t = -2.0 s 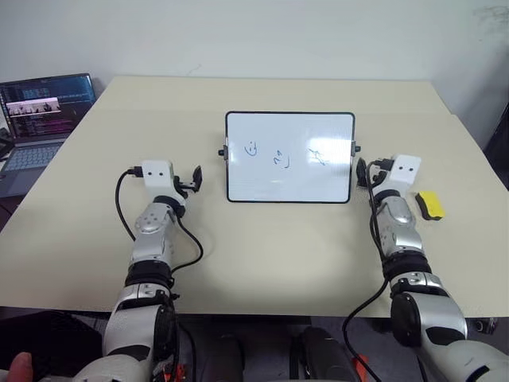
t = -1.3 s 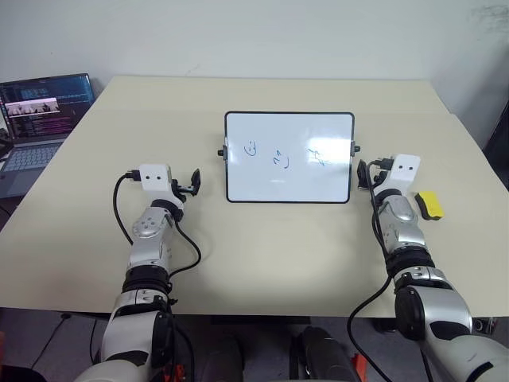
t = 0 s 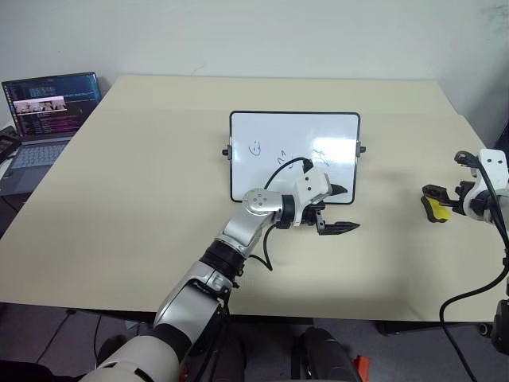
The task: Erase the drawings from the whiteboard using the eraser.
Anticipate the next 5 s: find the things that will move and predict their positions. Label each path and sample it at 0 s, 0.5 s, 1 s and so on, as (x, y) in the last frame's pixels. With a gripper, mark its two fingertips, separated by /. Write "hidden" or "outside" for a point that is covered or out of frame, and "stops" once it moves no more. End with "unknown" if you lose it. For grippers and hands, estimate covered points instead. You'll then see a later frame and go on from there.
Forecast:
yellow and black eraser: (435, 208) (435, 208) (435, 208) (435, 208) (432, 209) (429, 208) (410, 184) (363, 135) (293, 125) (281, 122) (248, 128)
left gripper: (360, 225)/(348, 191) (362, 230)/(351, 195) (354, 231)/(343, 197) (351, 230)/(341, 197) (348, 228)/(338, 195) (345, 222)/(334, 190) (294, 191)/(279, 162) (233, 179)/(212, 153) (226, 182)/(204, 153) (225, 185)/(204, 157) (230, 185)/(210, 157)
right gripper: (422, 189)/(457, 177) (419, 200)/(452, 189) (428, 203)/(442, 198) (429, 204)/(441, 199) (426, 204)/(438, 199) (423, 203)/(435, 198) (402, 179)/(415, 175) (356, 132)/(369, 128) (286, 123)/(299, 118) (275, 121)/(288, 115) (244, 130)/(256, 121)

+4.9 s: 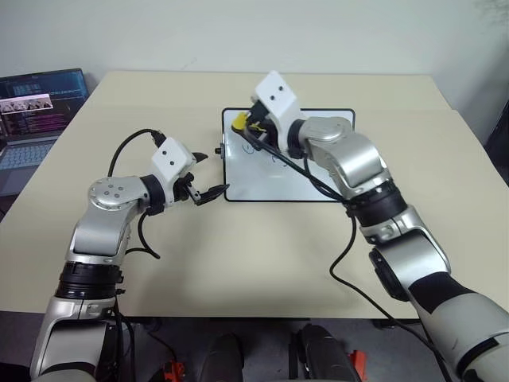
yellow and black eraser: (248, 127) (250, 131) (250, 133) (244, 151) (249, 152) (312, 141) (352, 141) (349, 144) (356, 149) (350, 147) (304, 131)
left gripper: (230, 185)/(209, 156) (233, 190)/(212, 161) (231, 193)/(210, 164) (228, 193)/(207, 164) (228, 191)/(207, 161) (233, 186)/(213, 154) (238, 184)/(219, 152) (239, 183)/(219, 151) (240, 183)/(221, 150) (241, 183)/(222, 150) (251, 189)/(235, 157)
right gripper: (243, 130)/(256, 120) (246, 135)/(256, 124) (246, 138)/(256, 125) (241, 156)/(250, 143) (245, 155)/(256, 144) (307, 143)/(318, 133) (346, 144)/(357, 132) (343, 147)/(355, 135) (350, 152)/(362, 138) (345, 150)/(356, 137) (299, 134)/(310, 123)

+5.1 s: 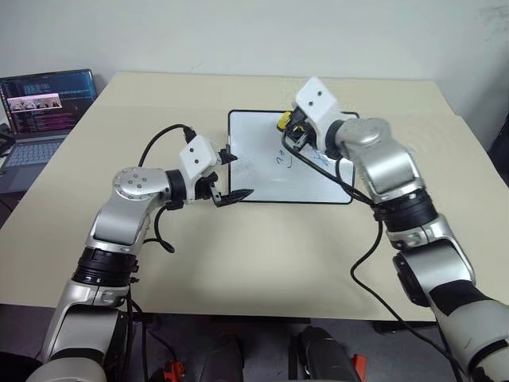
yellow and black eraser: (293, 127) (284, 146) (281, 164) (289, 164) (297, 165) (297, 184) (325, 169) (375, 149) (369, 147) (332, 142) (326, 157)
left gripper: (254, 190)/(238, 158) (254, 192)/(238, 161) (254, 192)/(238, 161) (254, 192)/(238, 161) (254, 192)/(238, 160) (254, 192)/(237, 161) (248, 185)/(232, 153) (235, 175)/(218, 142) (235, 174)/(218, 140) stops
right gripper: (288, 131)/(299, 119) (281, 150)/(290, 138) (278, 169)/(286, 156) (286, 170)/(294, 156) (294, 170)/(301, 157) (295, 191)/(301, 177) (321, 173)/(330, 161) (370, 154)/(380, 141) (363, 152)/(375, 138) (327, 146)/(337, 135) (322, 162)/(331, 150)

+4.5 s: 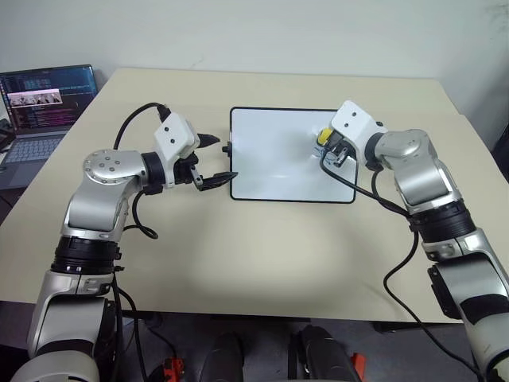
yellow and black eraser: (332, 142) (326, 157) (319, 173) (335, 152) (324, 135) (311, 149) (309, 166) (305, 146) (418, 162) (433, 188) (434, 206)
left gripper: (239, 173)/(221, 140) (239, 174)/(221, 142) (239, 176)/(221, 143) (239, 176)/(221, 143) (239, 176)/(221, 143) (239, 177)/(221, 145) (239, 177)/(221, 145) (246, 178)/(229, 144) (309, 195)/(299, 158) (328, 211)/(319, 174) (335, 218)/(326, 182)
right gripper: (327, 146)/(337, 135) (322, 162)/(331, 150) (317, 178)/(324, 165) (332, 157)/(340, 144) (320, 141)/(328, 128) (308, 155)/(315, 142) (307, 172)/(313, 158) (301, 150)/(310, 137) (414, 162)/(426, 154) (427, 185)/(440, 180) (428, 202)/(441, 197)

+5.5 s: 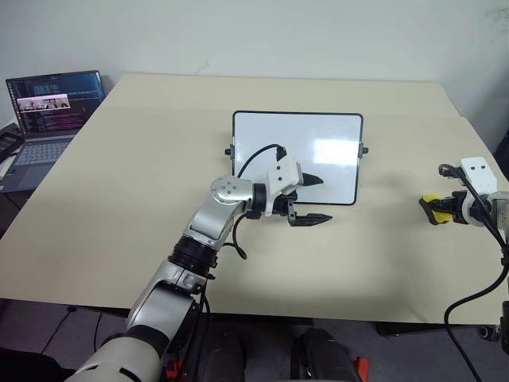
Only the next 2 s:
left gripper: (332, 217)/(324, 182) (332, 216)/(322, 181) (327, 215)/(318, 181) (242, 175)/(214, 161) (199, 155)/(160, 154)
right gripper: (429, 205)/(441, 200) (430, 204)/(444, 199) (416, 205)/(452, 192) (389, 177)/(426, 172) (373, 159)/(412, 160)

